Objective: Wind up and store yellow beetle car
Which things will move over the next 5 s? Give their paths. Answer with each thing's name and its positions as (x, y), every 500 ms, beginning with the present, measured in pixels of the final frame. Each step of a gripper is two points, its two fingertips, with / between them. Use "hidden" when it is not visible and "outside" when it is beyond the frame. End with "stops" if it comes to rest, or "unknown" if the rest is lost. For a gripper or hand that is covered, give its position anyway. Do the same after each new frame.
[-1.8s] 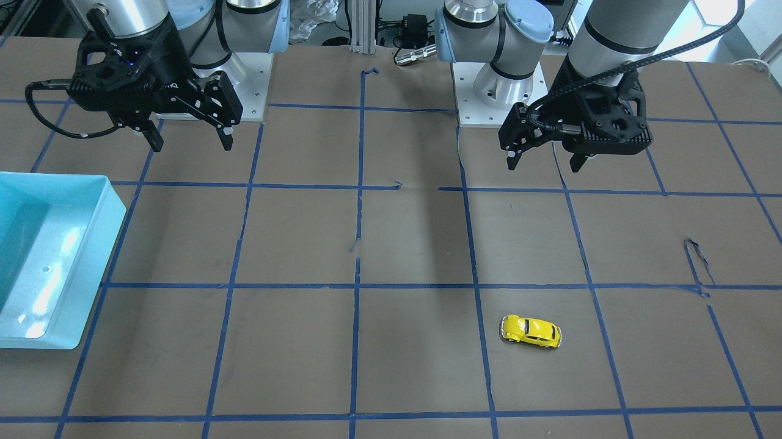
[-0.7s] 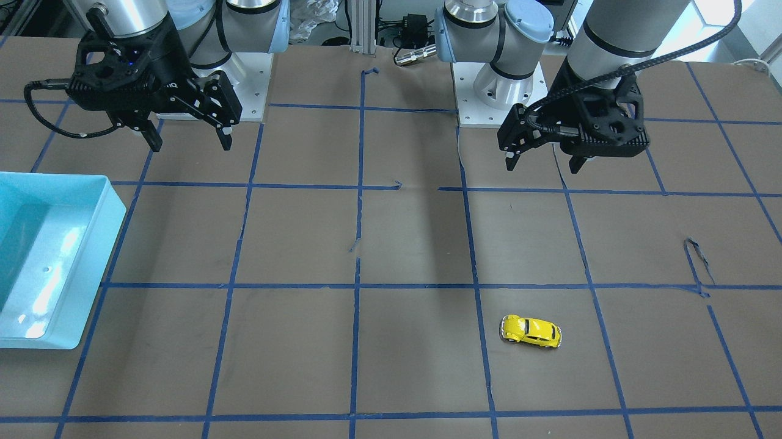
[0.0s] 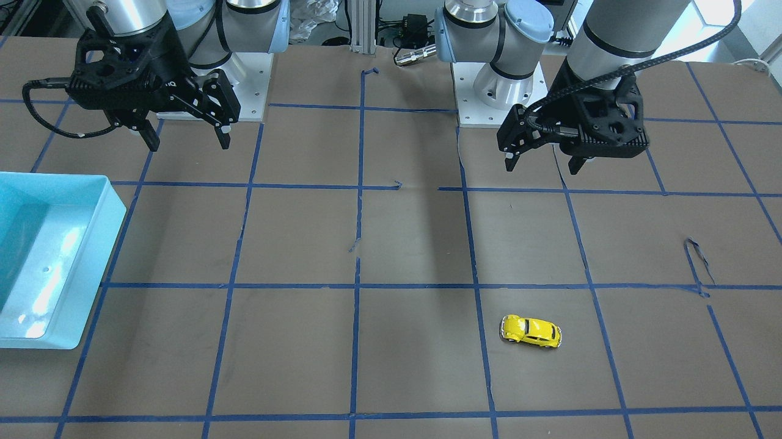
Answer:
robot's left gripper: (568, 170)/(510, 168) (568, 170)/(510, 167) (569, 170)/(511, 167) (568, 170)/(510, 167) (568, 170)/(510, 167) (567, 194)/(509, 179) (554, 240)/(509, 204) (538, 273)/(519, 227) (563, 318)/(557, 272) (562, 339)/(558, 293) (554, 356)/(550, 312)

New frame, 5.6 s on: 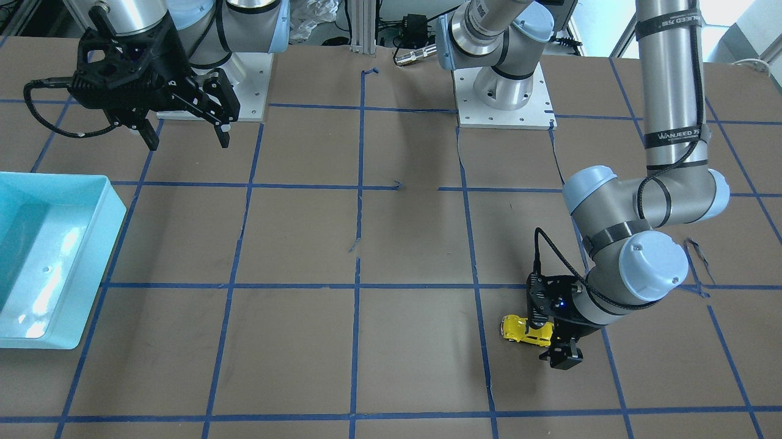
yellow beetle toy car: (530, 330) (530, 330) (530, 330) (531, 330) (534, 328) (539, 328) (546, 329) (556, 330) (565, 330) (572, 330) (576, 330)
robot's left gripper: (543, 356)/(540, 314) (531, 349)/(530, 308) (529, 345)/(528, 308) (529, 341)/(529, 311) (530, 338)/(530, 314) (536, 336)/(536, 315) (547, 341)/(546, 320) (561, 341)/(559, 320) (566, 341)/(564, 320) (571, 342)/(569, 321) (579, 343)/(576, 323)

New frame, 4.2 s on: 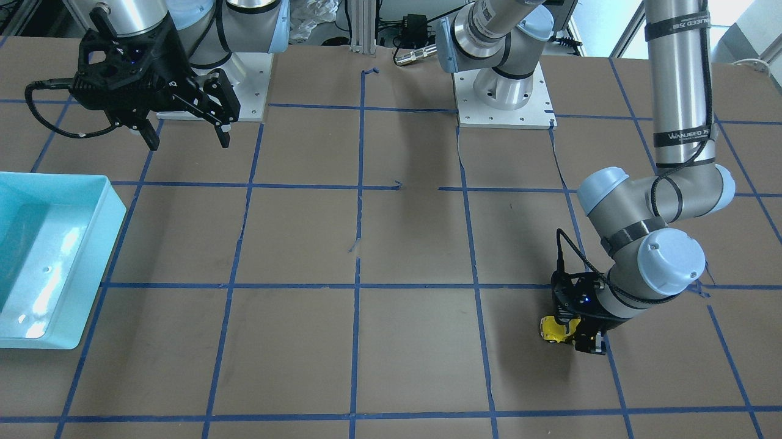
yellow beetle toy car: (569, 330) (573, 330) (578, 330) (582, 330) (498, 324) (405, 317) (306, 310) (207, 303) (195, 302) stops
robot's left gripper: (569, 342)/(566, 321) (574, 343)/(571, 322) (581, 343)/(578, 322) (584, 345)/(580, 320) (591, 353)/(584, 310) (593, 351)/(584, 307) (587, 342)/(578, 298) (570, 316)/(552, 270) (541, 273)/(507, 232) (540, 210)/(491, 180) (525, 168)/(467, 152)
robot's right gripper: (224, 144)/(159, 147) (224, 144)/(159, 147) (224, 144)/(159, 147) (224, 144)/(159, 147) (224, 144)/(159, 147) (224, 144)/(159, 147) (224, 144)/(159, 147) (224, 144)/(159, 147) (222, 147)/(156, 150) (217, 176)/(155, 196) (194, 242)/(149, 281)

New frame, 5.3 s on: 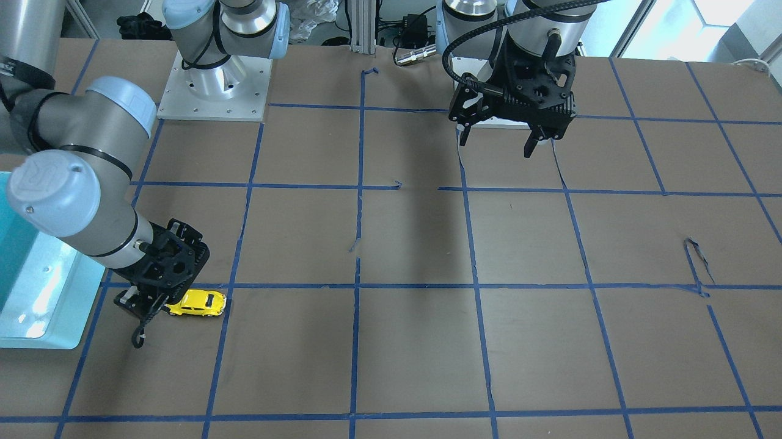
yellow beetle toy car: (194, 302) (194, 302) (194, 302) (191, 301) (181, 298) (146, 288) (67, 269) (44, 265) stops
robot's left gripper: (522, 154)/(464, 143) (530, 145)/(471, 138) (558, 153)/(498, 150) (560, 161)/(500, 160) stops
robot's right gripper: (195, 260)/(163, 304) (201, 275)/(182, 319) (206, 278)/(191, 319) (206, 285)/(196, 314) (199, 292)/(192, 311) (159, 272)/(149, 293) (43, 252)/(31, 274) (17, 252)/(6, 271) (41, 257)/(32, 275) (32, 235)/(11, 272) outside

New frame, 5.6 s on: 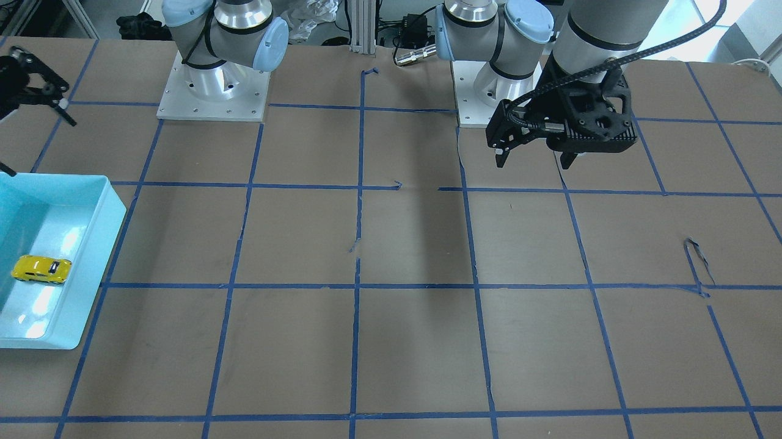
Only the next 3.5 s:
robot's right gripper: (66, 124)/(10, 169) (176, 121)/(116, 156) (243, 125)/(178, 139) (247, 137)/(180, 144) (241, 139)/(174, 145) stops

